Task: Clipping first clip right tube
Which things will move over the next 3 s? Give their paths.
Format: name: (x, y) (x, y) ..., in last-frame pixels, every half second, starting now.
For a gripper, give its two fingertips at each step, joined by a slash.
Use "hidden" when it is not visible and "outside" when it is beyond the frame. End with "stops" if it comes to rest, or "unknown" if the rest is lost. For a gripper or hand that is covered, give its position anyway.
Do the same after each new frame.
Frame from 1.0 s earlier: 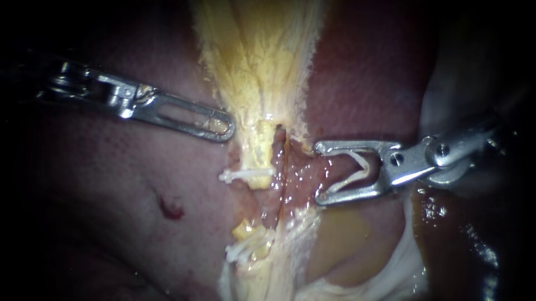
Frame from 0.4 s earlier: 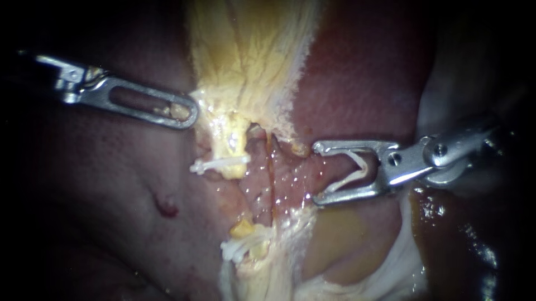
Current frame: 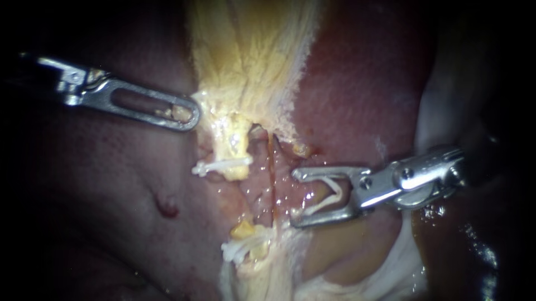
white surgical clip: (322, 195) (297, 201) (283, 209) (285, 216) (285, 221) (279, 217) (273, 212)
right gripper: (294, 174)/(293, 222) (270, 182)/(269, 228) (252, 192)/(255, 237) (252, 200)/(255, 247) (250, 207)/(254, 252) (246, 208)/(248, 237) (242, 210)/(241, 222)

